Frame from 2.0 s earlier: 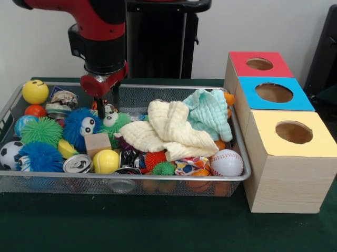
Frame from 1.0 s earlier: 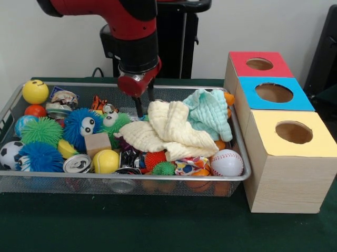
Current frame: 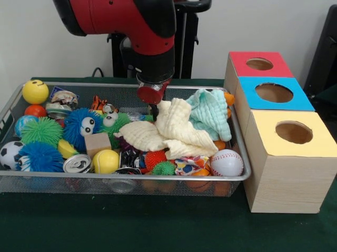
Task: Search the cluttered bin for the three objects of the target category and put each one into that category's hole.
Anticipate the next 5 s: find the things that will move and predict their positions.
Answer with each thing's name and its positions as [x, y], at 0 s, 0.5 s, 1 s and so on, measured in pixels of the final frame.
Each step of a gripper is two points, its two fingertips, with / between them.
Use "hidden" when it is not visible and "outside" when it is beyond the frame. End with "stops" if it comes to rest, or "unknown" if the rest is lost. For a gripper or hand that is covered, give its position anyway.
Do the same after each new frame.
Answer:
crushed clear plastic bottle: [136, 116] [135, 115] [135, 114] [134, 114] [133, 114] [131, 114] [130, 113] [132, 112] [135, 112] [139, 111] [147, 108]
crushed brown and silver can: [157, 107] [157, 107] [157, 106] [156, 106] [156, 106] [156, 106] [156, 106] [156, 106] [158, 106] [161, 105] [167, 103]
crushed beige can: [64, 99] [64, 99] [64, 99] [64, 99] [64, 99] [64, 99] [63, 100] [57, 104] [54, 105] stops
gripper: [163, 106]/[158, 118] [156, 108]/[151, 119] [140, 107]/[135, 118] [130, 107]/[124, 118] [129, 108]/[123, 119] [125, 110]/[118, 122] [126, 108]/[118, 120] [129, 108]/[121, 120] [133, 107]/[125, 120] [138, 107]/[131, 120] [151, 104]/[144, 118]

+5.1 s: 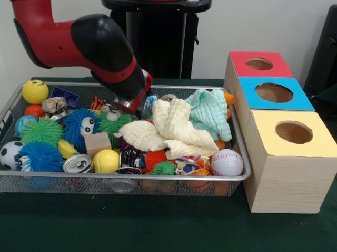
crushed clear plastic bottle: [149, 107] [151, 106] [158, 103] [168, 106] [180, 108] [187, 107] [186, 107] [184, 109] hidden hidden hidden
crushed brown and silver can: [168, 103] [170, 102] [181, 99] hidden [212, 96] [215, 93] [214, 96] [207, 99] stops
gripper: [151, 104]/[144, 117] [153, 103]/[146, 116] [162, 102]/[156, 116] [179, 96]/[173, 111] [195, 91]/[191, 106] [205, 86]/[202, 101] [200, 86]/[199, 101] [189, 85]/[187, 99] [177, 82]/[174, 96] [168, 78]/[164, 93] [171, 87]/[167, 101]

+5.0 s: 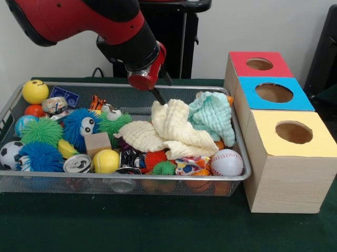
cream cloth: [169, 131] [169, 132] [170, 133] [171, 134] [172, 136] [172, 136] [171, 136] [169, 137] [164, 137] [161, 139] [161, 139]
gripper: [171, 87]/[167, 101] [176, 100]/[171, 113] [180, 111]/[175, 124] [186, 113]/[181, 125] [189, 113]/[184, 125] [191, 114]/[188, 121] [190, 120]/[190, 120] [181, 122]/[181, 122] [143, 130]/[143, 130] [111, 134]/[111, 134] [101, 137]/[101, 137]

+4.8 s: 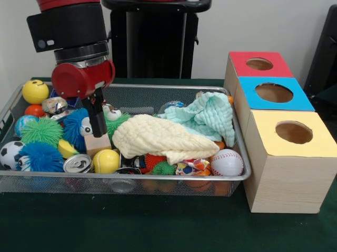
gripper: [104, 136]/[104, 136] [97, 136]/[97, 136] [94, 107]/[94, 107] [113, 98]/[113, 98] [150, 114]/[148, 118] [168, 97]/[166, 110] [166, 77]/[164, 90] [171, 77]/[170, 90] [176, 82]/[175, 95] [179, 92]/[178, 105] [176, 97]/[175, 109]

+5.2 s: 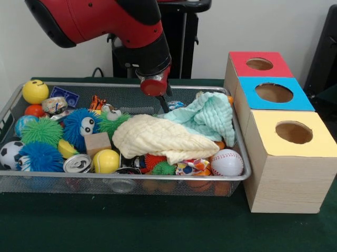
crushed clear plastic bottle: [172, 109] [172, 109] [172, 109] [172, 109] [176, 107] [182, 104] [186, 104] stops
gripper: [171, 97]/[170, 109] [162, 100]/[160, 112] [160, 99]/[158, 111] [159, 98]/[156, 110] [164, 98]/[161, 110] [174, 102]/[172, 114] [177, 105]/[175, 117] [177, 103]/[175, 116] [175, 101]/[172, 113] [175, 104]/[171, 116] [175, 104]/[172, 115]

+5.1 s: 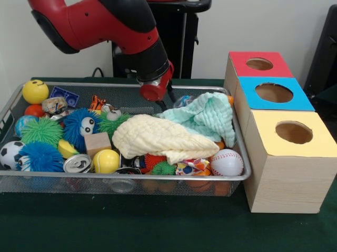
crushed clear plastic bottle: [187, 104] [188, 104] [189, 104] [192, 104] [203, 105] [206, 104] [209, 100] [212, 97] [214, 93] [216, 90] [217, 88]
mint green cloth: [204, 118] [204, 118] [204, 118] [202, 119] [198, 124] stops
gripper: [175, 103]/[172, 115] [177, 102]/[175, 113] [182, 102]/[180, 113] [182, 104]/[181, 111] [196, 109]/[196, 110] [196, 108]/[196, 109] [198, 104]/[198, 105] [200, 100]/[200, 101] [200, 96]/[200, 97] [203, 90]/[203, 92] [207, 87]/[207, 89]

